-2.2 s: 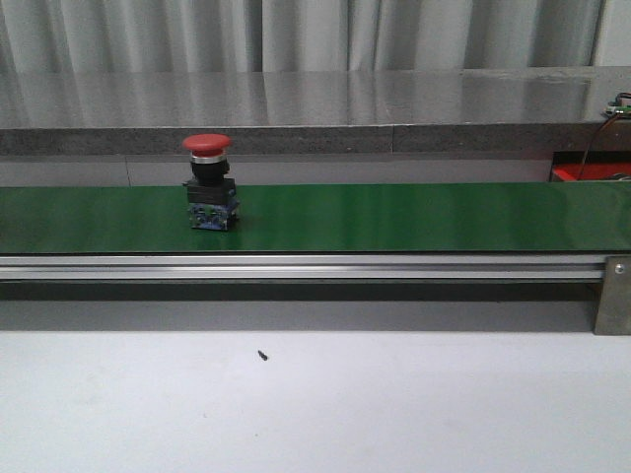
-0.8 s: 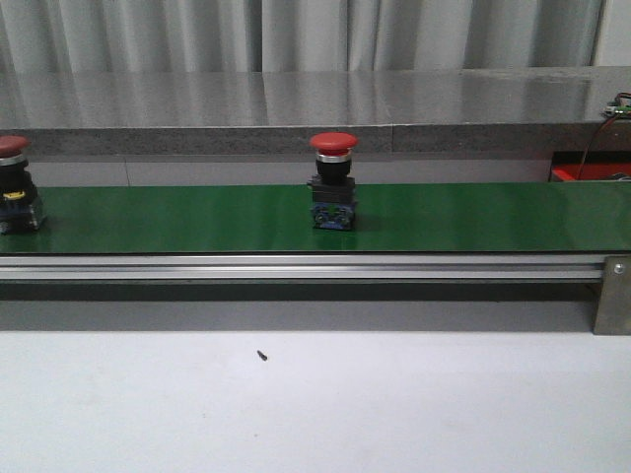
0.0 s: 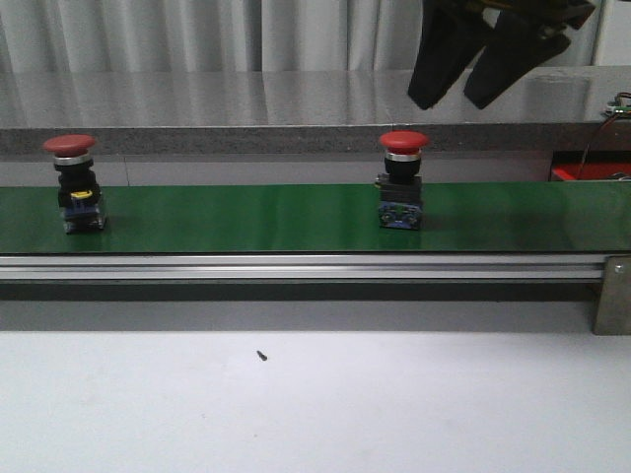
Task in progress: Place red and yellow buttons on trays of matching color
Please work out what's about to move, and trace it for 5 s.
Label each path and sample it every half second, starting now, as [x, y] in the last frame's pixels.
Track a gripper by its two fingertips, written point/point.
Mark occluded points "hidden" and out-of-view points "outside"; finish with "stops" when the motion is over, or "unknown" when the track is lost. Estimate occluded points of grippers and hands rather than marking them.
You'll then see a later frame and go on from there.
red push button: [401, 181] [458, 163] [522, 133] hidden hidden hidden hidden hidden hidden hidden hidden
red push button: [78, 184] [120, 184] [163, 184] [209, 183] [253, 183] [296, 183] [337, 182] [379, 182] [420, 181] [460, 181] [502, 180]
robot's right gripper: [431, 102]/[478, 104] [417, 159]/[456, 160] [491, 112]/[522, 114] outside outside outside outside outside outside [543, 103]/[580, 118] [516, 110]/[552, 123]

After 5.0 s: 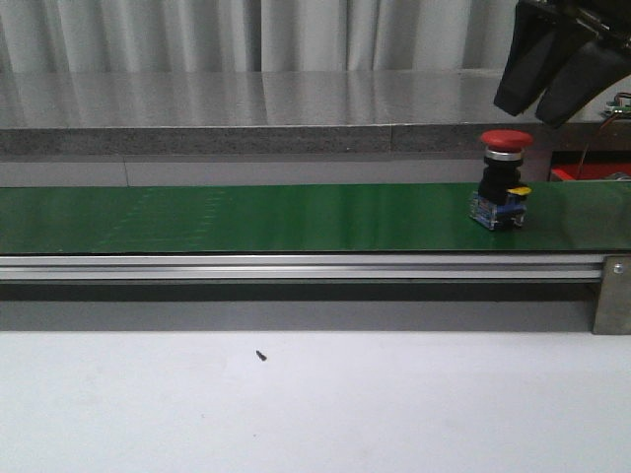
red push button: [502, 180] [545, 180] [564, 153] hidden hidden hidden hidden hidden hidden hidden hidden
robot's right gripper: [516, 110]/[552, 123] [538, 161]/[576, 167] [557, 156]/[583, 158] [628, 44]/outside outside outside outside outside outside outside outside

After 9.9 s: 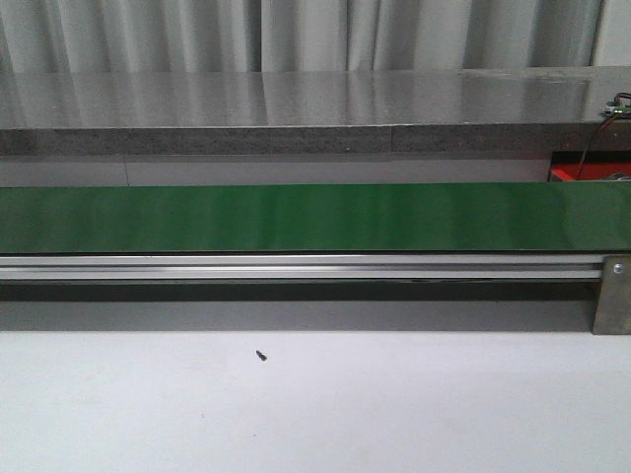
yellow push button: hidden hidden hidden hidden hidden hidden [38, 181] [80, 180] [120, 180] [163, 180] [206, 179]

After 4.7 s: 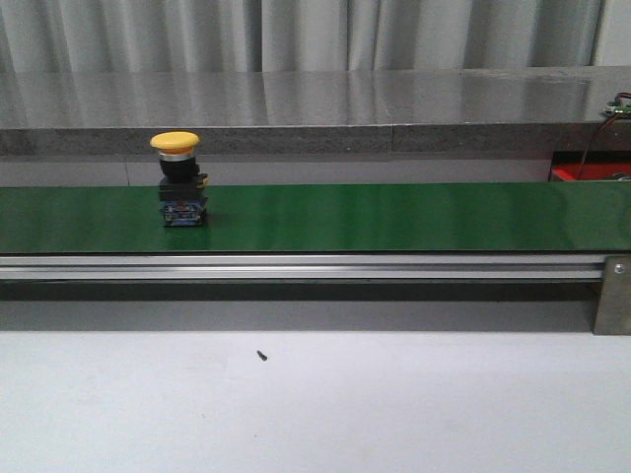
yellow push button: [180, 179] [223, 179] [265, 179] [307, 179] [351, 179] [394, 178] [437, 177] [479, 176] [506, 159] hidden hidden
yellow push button: hidden hidden hidden [17, 179] [53, 178] [90, 177] [129, 177] [169, 176] [213, 176] [256, 176] [296, 175]
robot's right gripper: outside outside outside outside outside [622, 22]/outside [498, 78]/[564, 97] [449, 148]/[513, 160] [469, 183]/[507, 187] [594, 61]/outside outside

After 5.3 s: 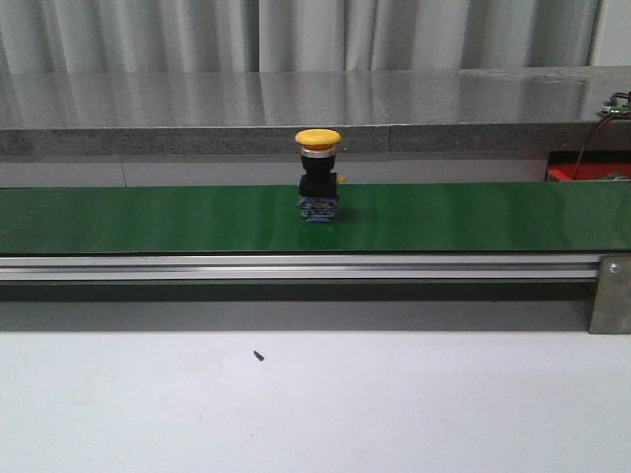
yellow push button: [318, 175] [362, 175] [404, 174] [443, 174] [484, 174] [525, 173] [564, 173] [594, 155] [610, 111] hidden hidden
robot's right gripper: outside outside outside outside outside [599, 173]/outside [569, 199]/[626, 190] [571, 180]/[602, 176] [603, 111]/outside outside outside

